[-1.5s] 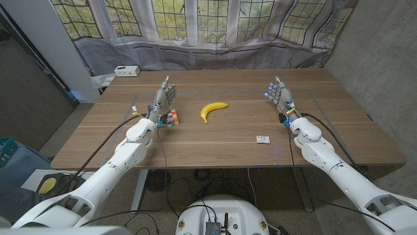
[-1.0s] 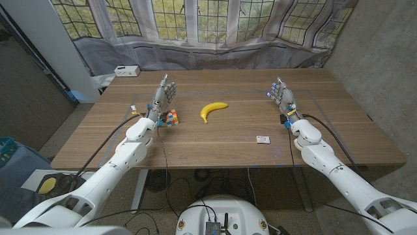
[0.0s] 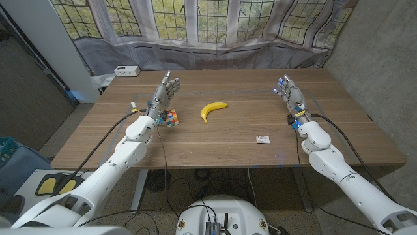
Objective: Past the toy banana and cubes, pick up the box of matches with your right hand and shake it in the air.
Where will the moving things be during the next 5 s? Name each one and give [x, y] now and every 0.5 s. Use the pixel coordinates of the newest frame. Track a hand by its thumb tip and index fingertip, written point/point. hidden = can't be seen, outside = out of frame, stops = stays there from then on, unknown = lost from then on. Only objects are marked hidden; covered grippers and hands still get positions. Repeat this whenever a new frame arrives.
right robot hand: [285, 76]/[280, 80] [287, 77]/[282, 81] [288, 79]/[284, 81] [290, 82]/[286, 83] [294, 87]/[288, 88] [297, 92]/[290, 92] [297, 96]/[290, 95] [293, 101]/[289, 99] [290, 106]/[288, 102] [285, 111]/[286, 105] [281, 116]/[284, 108]

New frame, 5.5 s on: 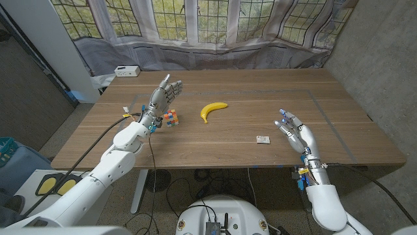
right robot hand: [275, 122]/[281, 110] [270, 124]/[278, 110] [267, 125]/[275, 108] [265, 127]/[272, 107] [265, 127]/[269, 107] [265, 128]/[267, 107] [265, 129]/[265, 109] [264, 130]/[263, 110] [263, 132]/[262, 112] [262, 134]/[262, 115] [261, 136]/[261, 118]

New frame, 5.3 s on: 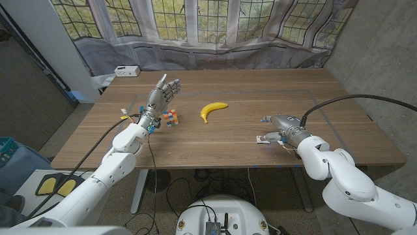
right robot hand: [261, 138]/[261, 120] [260, 139]/[261, 122] [259, 140]/[261, 123] [260, 142]/[261, 125] [261, 144]/[260, 128] [262, 145]/[259, 130] [261, 145]/[260, 132] stops

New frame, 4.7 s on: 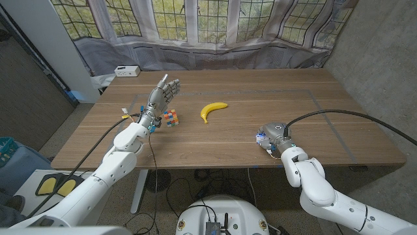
small white matchbox: [263, 138] [265, 138] [265, 134] [265, 129] [266, 122] [268, 114] [268, 107] [272, 101] [294, 94] [317, 87] [325, 89]
left robot hand: [167, 74]/[179, 80] [167, 74]/[179, 80] [168, 73]/[179, 79] [168, 72]/[179, 78] [169, 71]/[180, 77] [170, 69]/[180, 75] [171, 67]/[182, 74] [173, 66]/[184, 72] [176, 65]/[186, 72] [179, 65]/[188, 72] [180, 65]/[190, 71]
right robot hand: [260, 142]/[259, 134] [262, 142]/[261, 134] [262, 138]/[261, 129] [263, 133]/[262, 124] [263, 126]/[264, 117] [265, 119]/[266, 110] [265, 112]/[267, 102] [269, 106]/[271, 97] [294, 97]/[295, 90] [318, 89]/[318, 83] [326, 92]/[328, 86]

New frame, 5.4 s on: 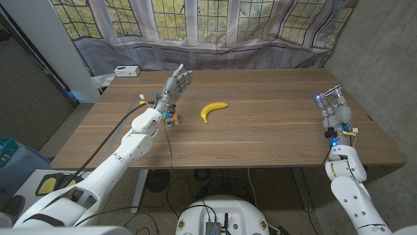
small white matchbox: [332, 91] [313, 78] [272, 73] [249, 88] [247, 96] [248, 95] [274, 72] [318, 72] [331, 82] [331, 81] [302, 75]
right robot hand: [332, 95]/[337, 88] [315, 80]/[318, 73] [274, 74]/[274, 67] [250, 91]/[249, 84] [248, 98]/[245, 92] [250, 97]/[246, 91] [274, 73]/[276, 67] [321, 74]/[325, 67] [331, 85]/[337, 79] [331, 84]/[336, 77] [305, 76]/[306, 68]

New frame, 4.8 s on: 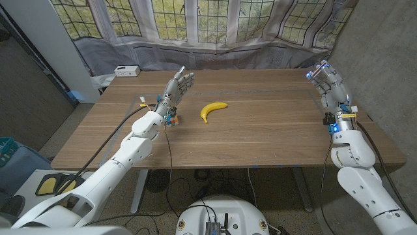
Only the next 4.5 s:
small white matchbox: [319, 70] [278, 81] [252, 92] [255, 95] [274, 92] [300, 91] [326, 90] [337, 92] [338, 96] [339, 100]
right robot hand: [321, 71]/[324, 63] [280, 83]/[280, 76] [254, 95]/[252, 88] [256, 97]/[255, 90] [274, 95]/[275, 87] [301, 94]/[303, 86] [328, 92]/[331, 86] [339, 94]/[343, 87] [339, 96]/[342, 90] [339, 99]/[342, 94]

